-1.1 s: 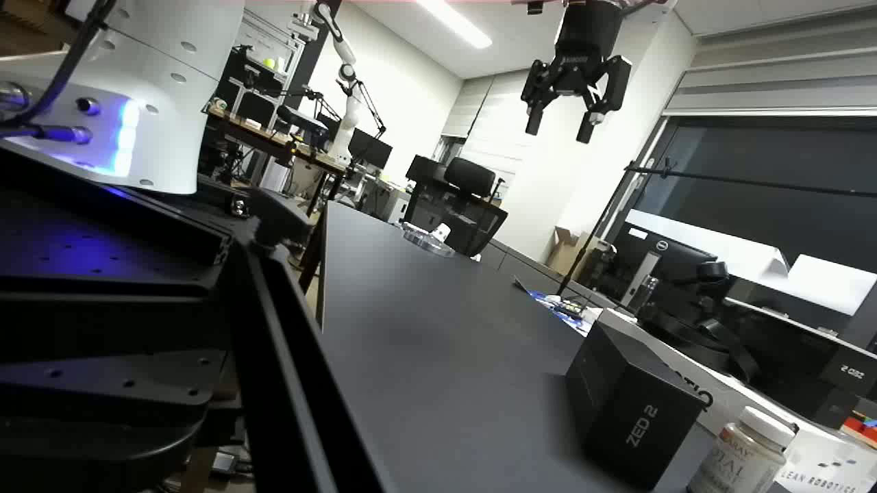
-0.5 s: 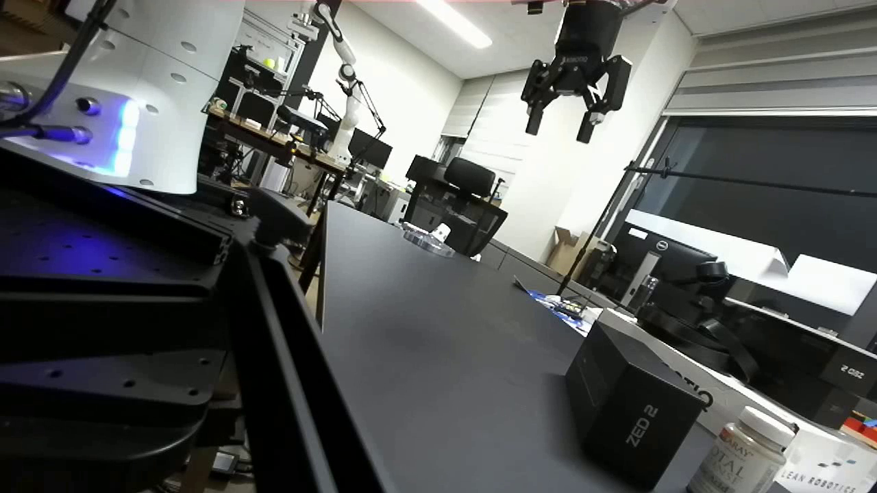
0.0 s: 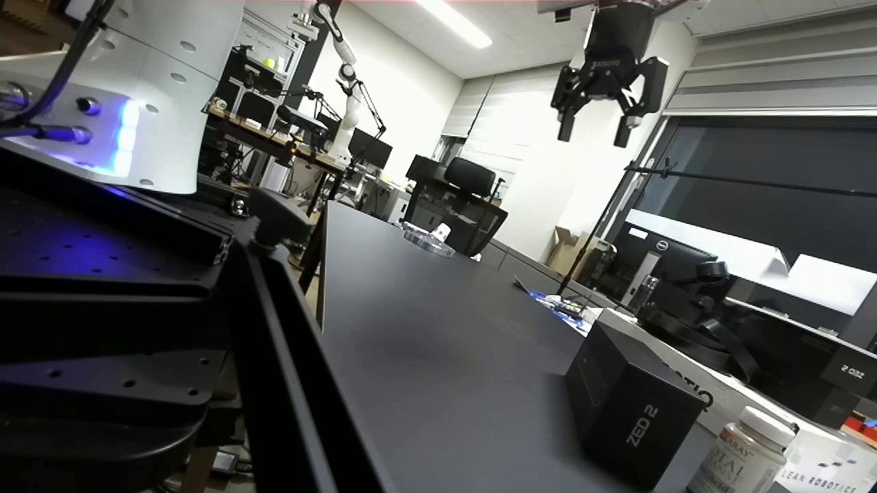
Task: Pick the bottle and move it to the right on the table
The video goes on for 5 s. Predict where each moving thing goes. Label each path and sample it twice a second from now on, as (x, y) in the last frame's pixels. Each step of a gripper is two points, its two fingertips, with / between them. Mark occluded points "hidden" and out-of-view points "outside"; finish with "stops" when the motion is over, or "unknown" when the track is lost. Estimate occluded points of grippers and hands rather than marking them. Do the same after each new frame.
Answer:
gripper: (617, 146)/(565, 142) (743, 191)/(674, 185) outside/(789, 258) outside/(805, 331) (831, 424)/(768, 384) (822, 454)/(757, 410) (802, 475)/(739, 429) (797, 440)/(764, 418) (814, 336)/(810, 335) (814, 328)/(776, 314) (853, 363)/(772, 337)

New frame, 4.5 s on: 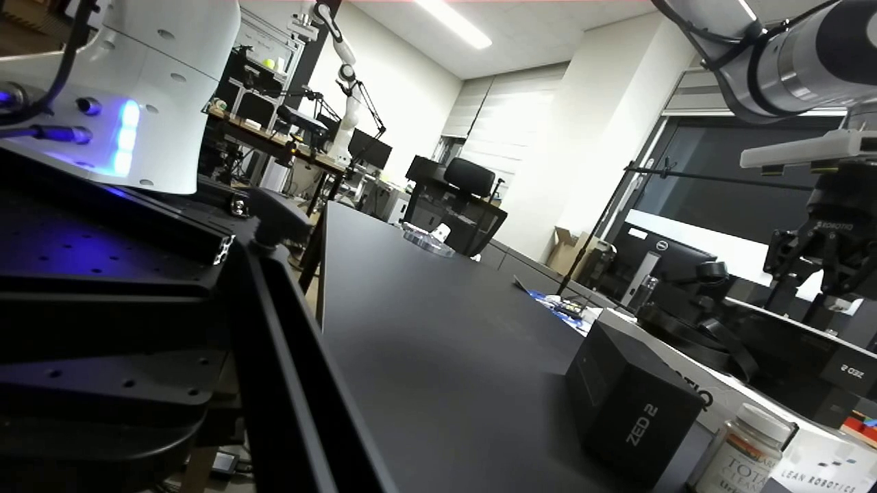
white-capped pill bottle: (743, 457) (743, 457) (743, 457) (745, 442) (754, 397) (762, 351) (696, 294) (601, 271) (524, 282) (491, 294) (480, 294)
gripper: (814, 326)/(778, 313) (850, 361)/(771, 334) (841, 407)/(756, 370) (810, 447)/(731, 402) (773, 440)/(732, 414) (817, 359)/(778, 344) (726, 271)/(700, 262) (619, 253)/(600, 245) (544, 265)/(527, 255) (511, 276)/(495, 265) (513, 275)/(490, 260)

